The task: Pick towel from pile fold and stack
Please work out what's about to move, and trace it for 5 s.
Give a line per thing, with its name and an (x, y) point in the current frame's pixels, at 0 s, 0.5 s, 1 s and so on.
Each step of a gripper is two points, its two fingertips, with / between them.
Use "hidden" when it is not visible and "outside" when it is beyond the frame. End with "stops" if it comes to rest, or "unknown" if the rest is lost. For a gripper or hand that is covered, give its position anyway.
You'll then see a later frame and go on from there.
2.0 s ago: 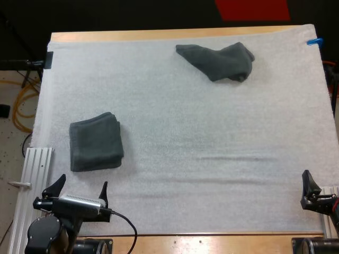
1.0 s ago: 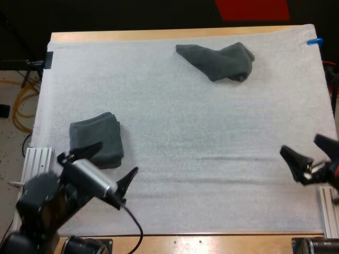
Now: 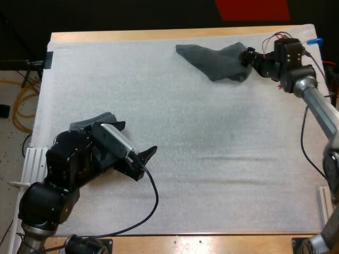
dark gray towel: (221, 62) (220, 62) (241, 62) (245, 96) (200, 153) (186, 164) (187, 163) (187, 163) (217, 132) (244, 101) (200, 148)
robot's left gripper: (127, 126)/(156, 144) (127, 126)/(156, 144) (127, 113)/(157, 133) (122, 127)/(152, 147) (119, 134)/(148, 154) (118, 145)/(147, 164) (118, 154)/(146, 171) stops
robot's right gripper: (244, 56)/(271, 59) (241, 62)/(246, 64) (268, 20)/(269, 20) (245, 87)/(246, 87) (177, 167)/(182, 160) (187, 156)/(206, 136) (204, 142)/(217, 137) (206, 145)/(213, 142) (234, 110)/(234, 110) (212, 109)/(213, 108) (161, 177)/(165, 163)

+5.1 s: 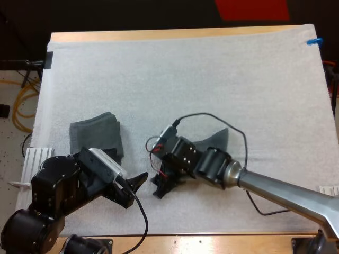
dark gray towel: (192, 157) (190, 156) (190, 156) (190, 156) (190, 156) (193, 157) (193, 157) (194, 149) (199, 114) (202, 141) (205, 184)
robot's left gripper: (118, 153)/(146, 171) (121, 151)/(149, 169) (135, 139)/(162, 153) (135, 141)/(162, 154) (135, 141)/(162, 154) (148, 132)/(174, 140) (156, 134)/(180, 138) (172, 139)/(176, 140) (173, 95)/(173, 95) (163, 119)/(164, 120) (174, 175)/(174, 175)
robot's right gripper: (157, 177)/(164, 155) (191, 124)/(208, 107) (230, 106)/(250, 100) (222, 125)/(236, 122) (223, 129)/(225, 128) (236, 132)/(237, 132) (237, 133)/(237, 132) (237, 133)/(237, 132) (249, 90)/(249, 90) (255, 115)/(255, 115) (251, 167)/(251, 167)

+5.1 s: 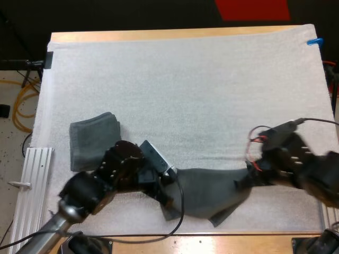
dark gray towel: (205, 193) (201, 154) (201, 147) (201, 140) (201, 132) (201, 132) (201, 133) (202, 132) (202, 132) (202, 132) (201, 114)
robot's left gripper: (176, 174)/(176, 174) (170, 129)/(171, 129) (166, 94)/(181, 99) (156, 82)/(177, 90) (146, 87)/(168, 96) (146, 90)/(168, 99) (145, 91)/(167, 98) (157, 77)/(178, 82) (165, 93)/(184, 100) (170, 106)/(183, 110) (180, 76)/(180, 76)
robot's right gripper: (250, 164)/(250, 164) (236, 122)/(236, 122) (234, 91)/(245, 86) (232, 84)/(254, 75) (239, 93)/(259, 86) (231, 106)/(248, 101) (240, 106)/(241, 106) (243, 104)/(244, 103) (243, 104)/(244, 103) (243, 104)/(244, 103) (251, 83)/(252, 83)

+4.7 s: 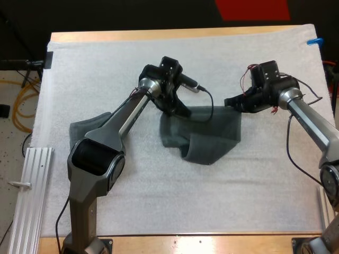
dark gray towel: (202, 132) (200, 102) (201, 116) (203, 170) (197, 169) (195, 146) (196, 136) (196, 135) stops
robot's left gripper: (177, 104)/(178, 105) (177, 59)/(178, 59) (161, 85)/(162, 85) (159, 162)/(159, 162) (164, 122)/(165, 123) (162, 100)/(162, 100) (157, 82)/(169, 86) (138, 53)/(161, 60) (119, 110)/(143, 118) (125, 151)/(146, 155) (125, 151)/(146, 155)
robot's right gripper: (243, 103)/(244, 103) (255, 65)/(256, 65) (253, 97)/(254, 96) (261, 159)/(261, 158) (247, 126)/(248, 126) (240, 98)/(240, 98) (239, 76)/(250, 73) (247, 52)/(272, 44) (259, 122)/(285, 114) (245, 177)/(265, 178) (226, 167)/(240, 172)

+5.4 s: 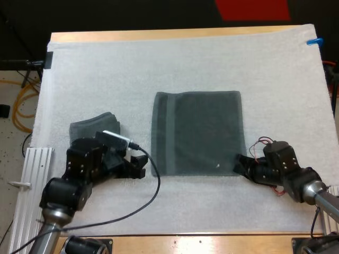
dark gray towel: (199, 134) (199, 134) (200, 134) (200, 135) (200, 140) (200, 144) (201, 137) (200, 131) (200, 131) (201, 128) (201, 128)
robot's left gripper: (129, 150)/(149, 153) (153, 165)/(169, 161) (162, 168)/(174, 162) (164, 167)/(173, 162) (163, 169)/(164, 169) (158, 177)/(158, 177) (164, 140)/(164, 140) (162, 126)/(162, 126) (162, 128)/(168, 122) (160, 112)/(168, 108) (143, 117)/(157, 119)
robot's right gripper: (240, 167)/(240, 167) (243, 168)/(243, 168) (243, 168)/(243, 168) (243, 168)/(243, 168) (243, 168)/(244, 168) (244, 176)/(245, 176) (246, 146)/(246, 146) (238, 125)/(239, 126) (231, 117)/(242, 122) (230, 96)/(248, 93) (250, 113)/(276, 108)

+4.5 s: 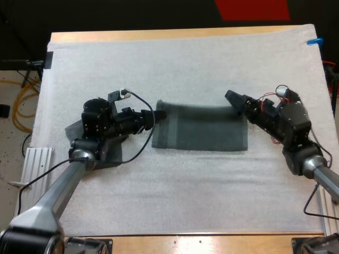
dark gray towel: (201, 128) (201, 128) (201, 128) (201, 128) (200, 128) (251, 127) (278, 126) (270, 127) (268, 128) stops
robot's left gripper: (160, 112)/(168, 108) (143, 117)/(157, 119) (129, 143)/(151, 145) (129, 143)/(151, 145) (129, 143)/(151, 145) (129, 143)/(151, 145) (129, 143)/(151, 145) (129, 143)/(152, 145) (158, 133)/(177, 133) (211, 116)/(233, 115) (249, 129)/(273, 123)
robot's right gripper: (230, 96)/(248, 93) (250, 113)/(276, 108) (252, 127)/(275, 125) (232, 122)/(249, 124) (231, 129)/(237, 129) (289, 121)/(290, 121) (286, 119)/(287, 118) (250, 126)/(264, 123) (243, 108)/(272, 96) (278, 128)/(316, 114) (302, 166)/outside

